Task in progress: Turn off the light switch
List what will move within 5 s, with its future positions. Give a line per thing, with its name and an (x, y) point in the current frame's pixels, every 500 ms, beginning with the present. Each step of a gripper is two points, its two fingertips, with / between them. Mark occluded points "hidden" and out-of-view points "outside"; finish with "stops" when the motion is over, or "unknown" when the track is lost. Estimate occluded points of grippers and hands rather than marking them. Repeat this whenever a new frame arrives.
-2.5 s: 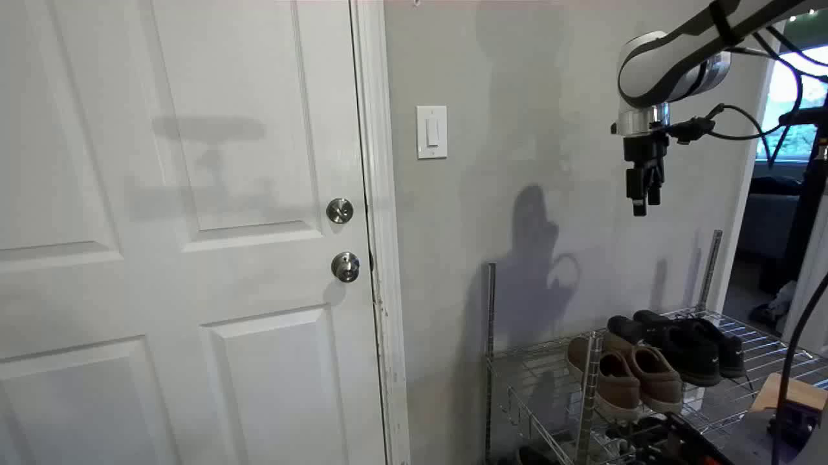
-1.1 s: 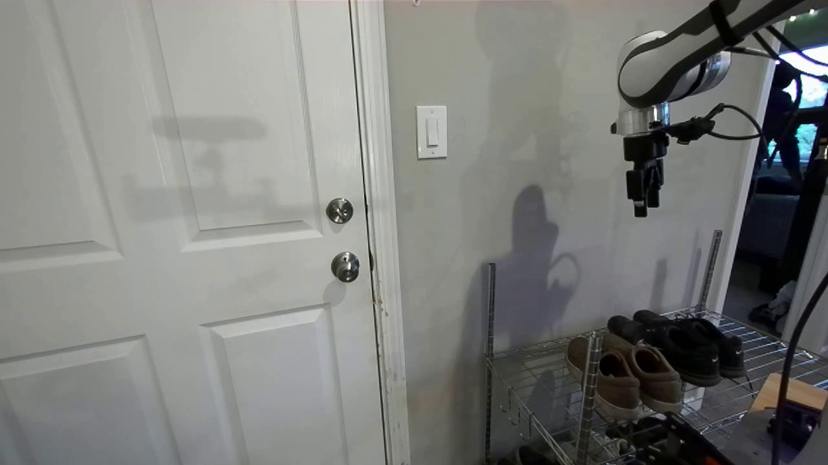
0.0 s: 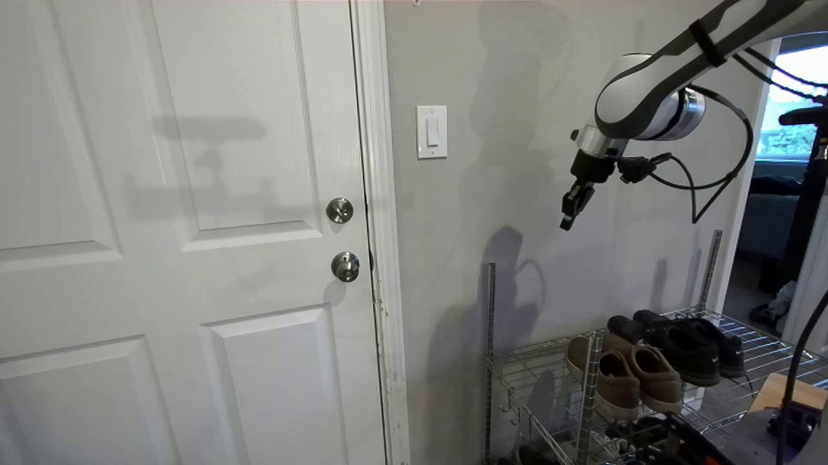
gripper: (566, 229)/(566, 230) (528, 218)/(527, 219) (487, 203)/(486, 203) (470, 173)/(469, 174) (472, 175)/(472, 176) (474, 179)/(473, 180) (477, 178)/(474, 185) (540, 219)/(540, 219) (545, 229)/(545, 229) (515, 205)/(516, 206) (516, 205)/(516, 206)

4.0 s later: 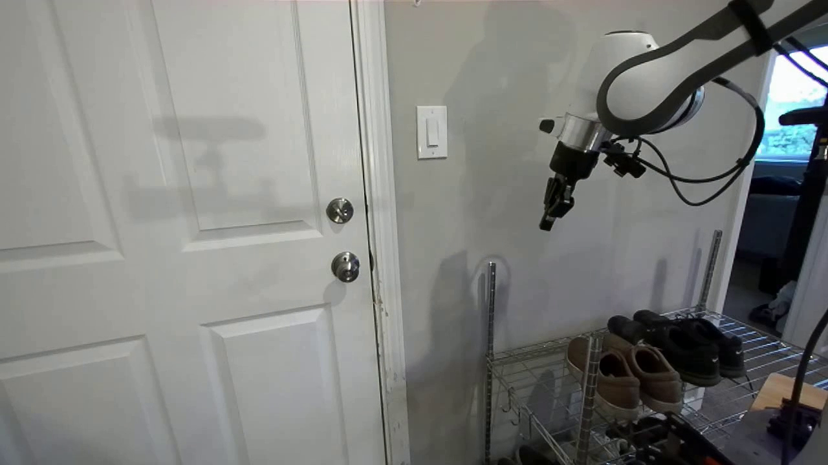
gripper: (545, 229)/(545, 229) (515, 205)/(516, 206) (516, 205)/(516, 206) (488, 191)/(488, 192) (439, 156)/(439, 157) (437, 112)/(437, 113) (442, 128)/(442, 129) (439, 131)/(439, 132) (438, 142)/(438, 142) (437, 148)/(436, 148) (431, 144)/(431, 144)

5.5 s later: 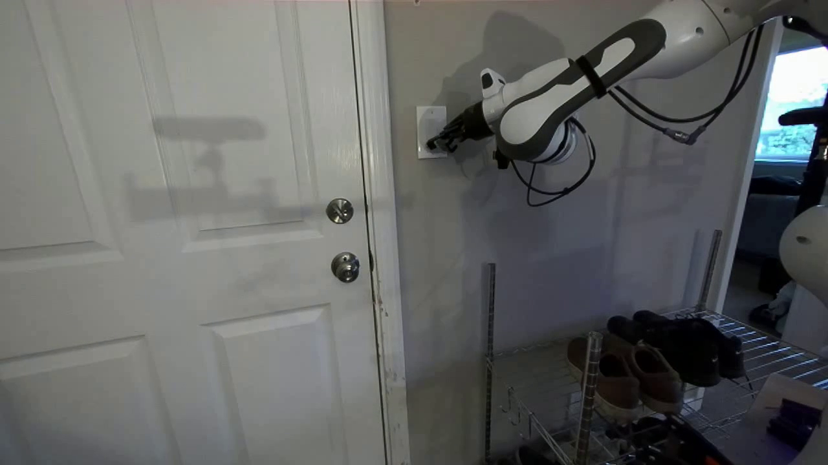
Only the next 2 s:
gripper: (430, 145)/(430, 145) (426, 132)/(425, 133) (439, 138)/(439, 138) (454, 149)/(452, 152) (456, 147)/(451, 153)

